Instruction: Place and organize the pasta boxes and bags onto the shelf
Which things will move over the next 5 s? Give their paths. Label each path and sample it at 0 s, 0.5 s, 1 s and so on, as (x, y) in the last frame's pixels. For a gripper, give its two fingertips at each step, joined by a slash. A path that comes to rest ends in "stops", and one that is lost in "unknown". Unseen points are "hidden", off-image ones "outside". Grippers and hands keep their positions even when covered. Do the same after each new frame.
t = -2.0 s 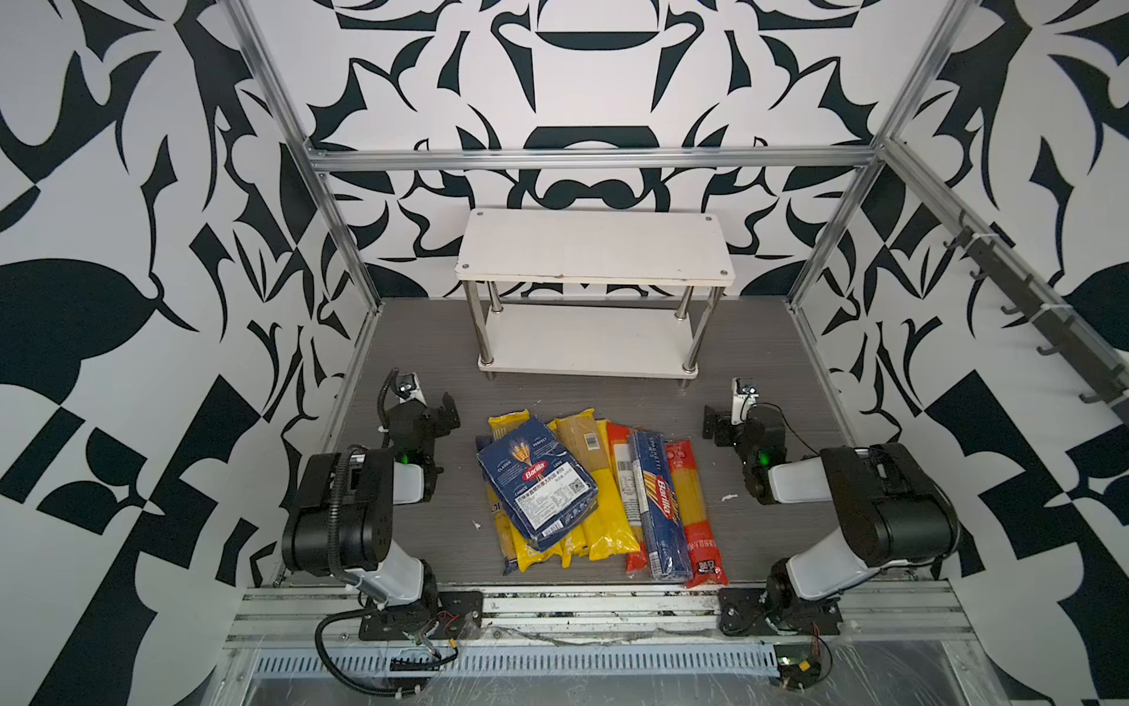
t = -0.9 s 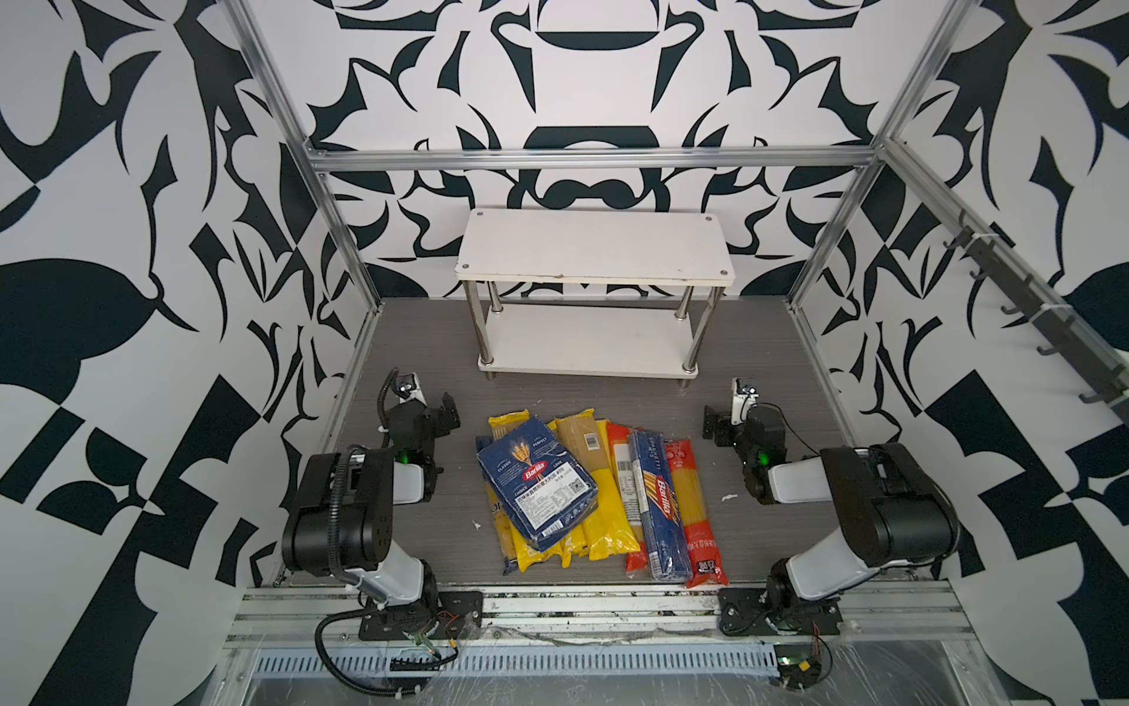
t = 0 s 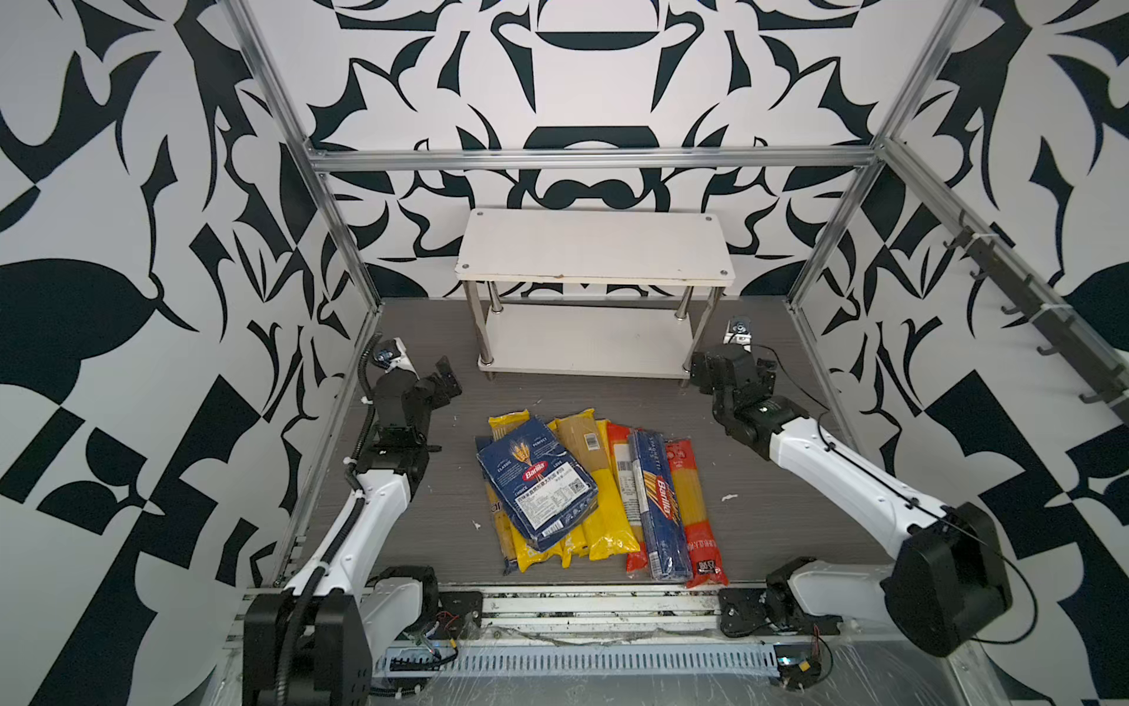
robot's left gripper: (400, 374)/(446, 358) (455, 430)/(498, 414) (477, 455)/(508, 439) (477, 474)/(507, 457) (491, 477)/(512, 462) (497, 472)/(516, 457) (502, 465)/(521, 449) (507, 457)/(526, 442) (509, 450)/(529, 435) (506, 439)/(535, 421) (461, 427)/(500, 406)
robot's right gripper: (705, 356)/(757, 362) (640, 416)/(680, 419) (592, 456)/(626, 457) (581, 470)/(615, 469) (567, 480)/(599, 481) (562, 480)/(593, 482) (558, 483)/(588, 484) (549, 484)/(577, 489) (538, 481)/(565, 490) (544, 478)/(558, 484) (545, 477)/(556, 481)

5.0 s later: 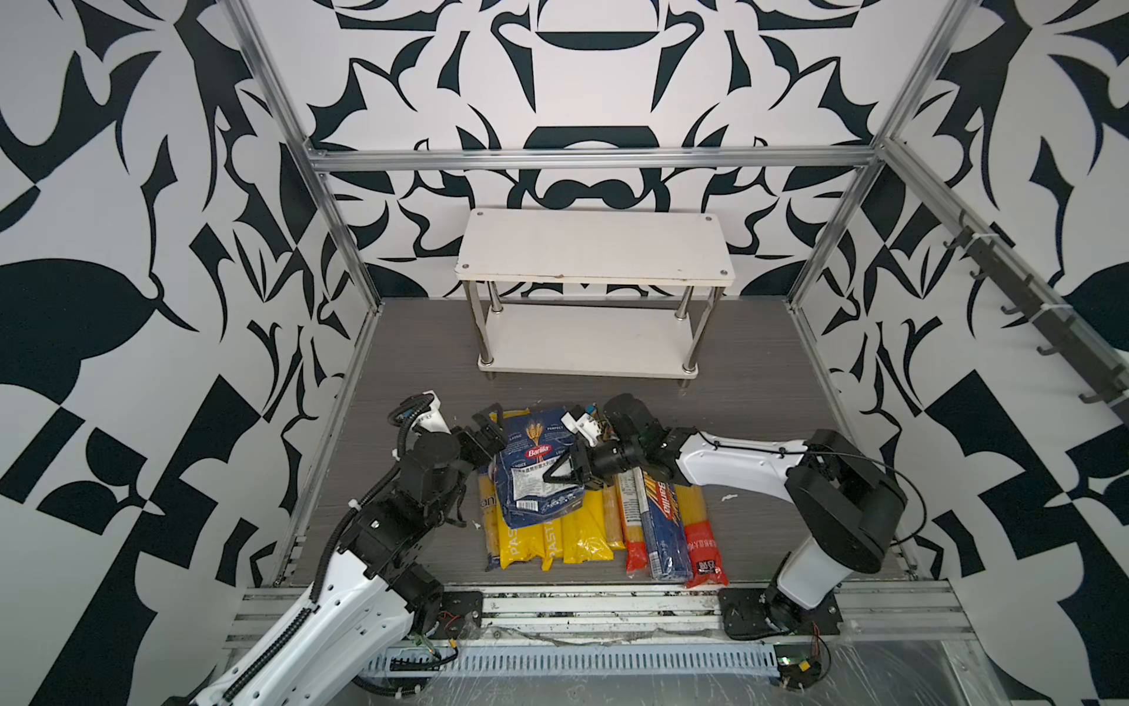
wide blue pasta bag: (538, 466) (547, 428) (556, 371) (546, 337) (533, 332) stops
robot's left gripper: (461, 427)/(500, 406) (438, 450)/(479, 428) (437, 453)/(479, 432) (428, 455)/(472, 435) (429, 455)/(475, 436) (435, 453)/(480, 435) (432, 456)/(476, 438) (433, 457)/(477, 438) (453, 454)/(499, 439) (479, 452)/(523, 439) (496, 448)/(538, 437)
robot's right gripper: (545, 477)/(555, 481) (552, 447)/(562, 451) (561, 379)/(569, 384) (548, 344)/(556, 350) (526, 336)/(549, 347) (556, 347)/(583, 355) (556, 341)/(573, 347) (550, 341)/(571, 348) (570, 381)/(596, 386) (611, 459)/(647, 451) (653, 511)/(692, 507)

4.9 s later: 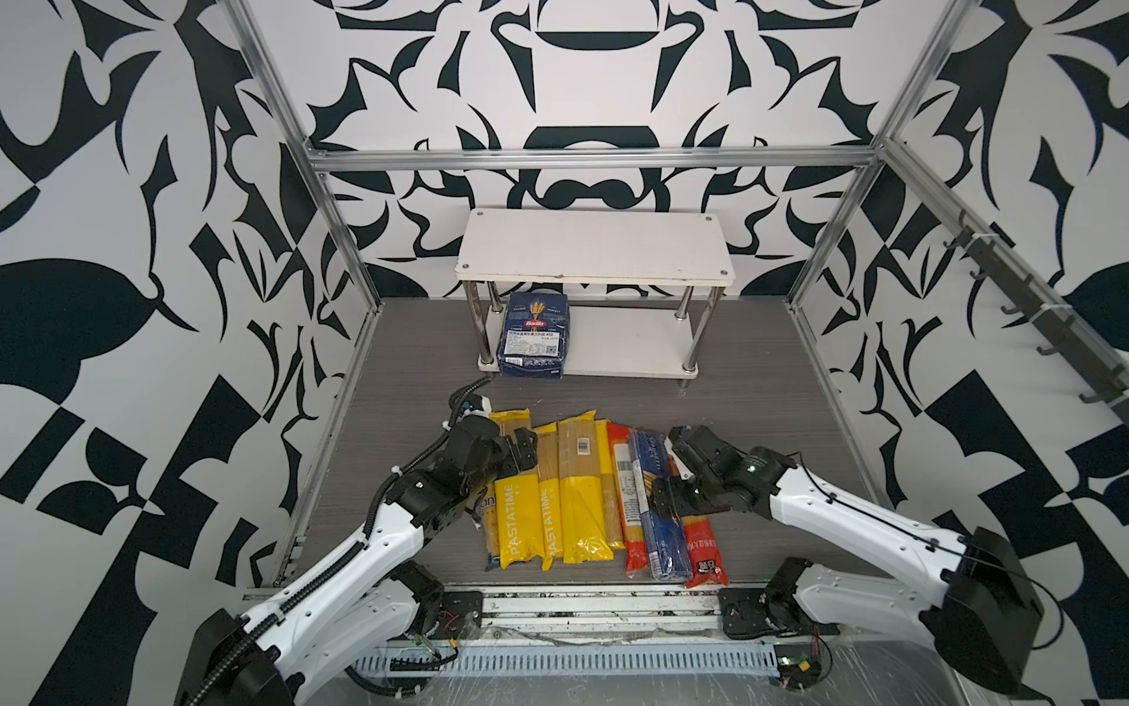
narrow blue spaghetti pack: (660, 505) (660, 505) (660, 505) (661, 502) (657, 485) (645, 430) (616, 361) (598, 345) (590, 340) stops
robot's left gripper: (494, 448)/(536, 437) (496, 446)/(539, 435) (496, 444)/(538, 434) (492, 444)/(534, 433) (485, 445)/(529, 435) (483, 445)/(527, 435) (472, 450)/(516, 439) (465, 454)/(510, 443) stops
robot's right gripper: (650, 505)/(690, 500) (648, 528)/(688, 523) (637, 530)/(676, 526) (646, 526)/(668, 524) (645, 512)/(664, 509) (637, 451)/(653, 450) (604, 374)/(618, 375) (586, 350)/(600, 352) (572, 341)/(600, 347) (581, 360)/(611, 365) (605, 418)/(638, 417)

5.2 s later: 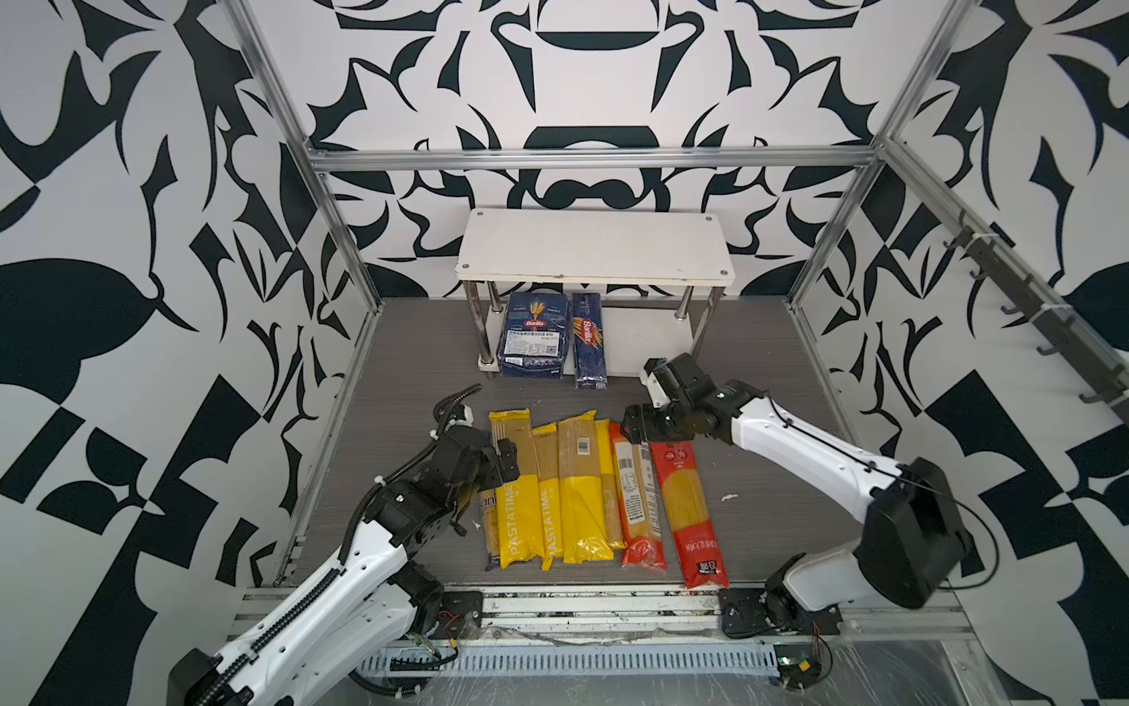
red spaghetti bag with clear window: (690, 512) (690, 512) (690, 512) (690, 512) (690, 512) (685, 508) (682, 495) (679, 464) (653, 404) (635, 354) (623, 346)
robot's left gripper: (469, 458)/(515, 447) (491, 442)/(536, 433) (500, 436)/(543, 427) (502, 435)/(544, 426) (499, 438)/(542, 429) (497, 438)/(540, 429) (494, 438)/(537, 428) (487, 441)/(531, 431) (485, 442)/(529, 433) (479, 444)/(524, 434) (475, 447)/(521, 437)
robot's right gripper: (622, 430)/(656, 428) (666, 474)/(705, 472) (682, 503)/(725, 502) (677, 531)/(721, 529) (672, 541)/(713, 541) (677, 538)/(697, 538) (676, 519)/(692, 521) (670, 490)/(684, 491) (645, 425)/(658, 426) (626, 373)/(638, 375) (613, 355)/(633, 358)

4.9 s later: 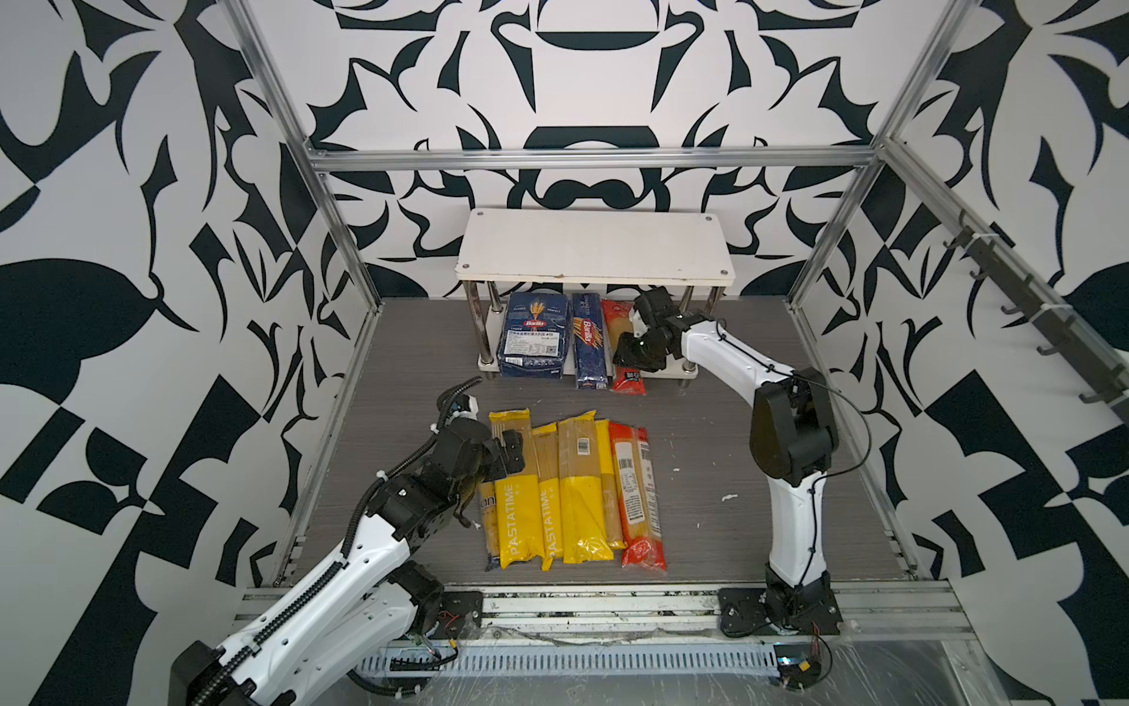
red spaghetti bag with white label: (637, 494) (637, 494) (637, 494) (637, 494) (637, 494) (637, 494) (637, 494) (638, 490) (652, 485) (670, 472) (672, 437)
robot's left gripper: (475, 447)/(521, 437) (474, 446)/(520, 436) (476, 446)/(521, 436) (499, 446)/(543, 439) (520, 455)/(565, 454) (523, 453)/(568, 453) (518, 450)/(563, 449) (511, 449)/(557, 448) stops
robot's right gripper: (615, 359)/(631, 362) (609, 352)/(641, 359) (617, 371)/(651, 378) (627, 434)/(664, 433) (630, 515)/(673, 506) (633, 529)/(678, 523) (627, 530)/(664, 524) (633, 523)/(649, 520) (644, 516)/(657, 515) (668, 502)/(680, 503) (667, 462)/(679, 461)

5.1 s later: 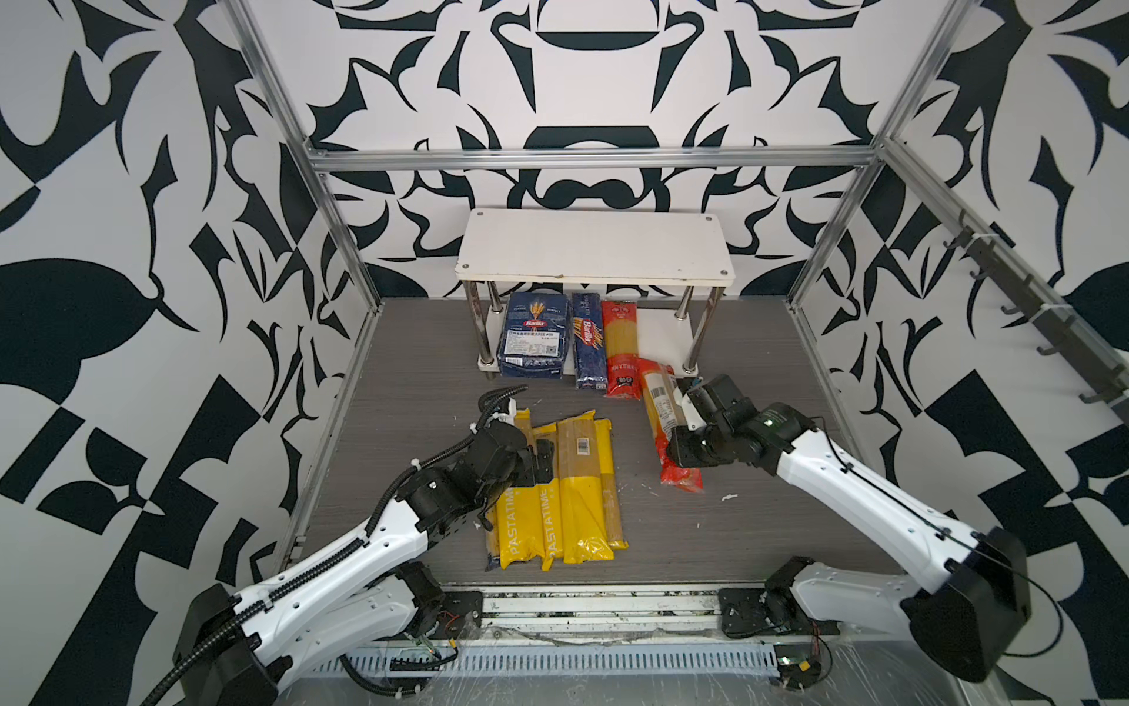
red spaghetti bag with white label: (672, 427) (669, 369) (657, 352) (653, 340) stops
robot's left gripper: (506, 447)/(553, 446) (504, 441)/(552, 442) (496, 440)/(545, 441) (493, 439)/(542, 442) (493, 437)/(542, 440) (490, 437)/(540, 440) (488, 445)/(538, 445) (475, 459)/(524, 455) (457, 472)/(504, 464) stops
robot's right gripper: (668, 451)/(679, 450) (665, 393)/(675, 394) (651, 372)/(662, 373) (646, 355)/(657, 355) (645, 354)/(666, 353) (653, 365)/(680, 364) (638, 409)/(678, 405) (599, 464)/(641, 449) (572, 504)/(614, 484) (561, 527)/(605, 504) (579, 515)/(595, 508)

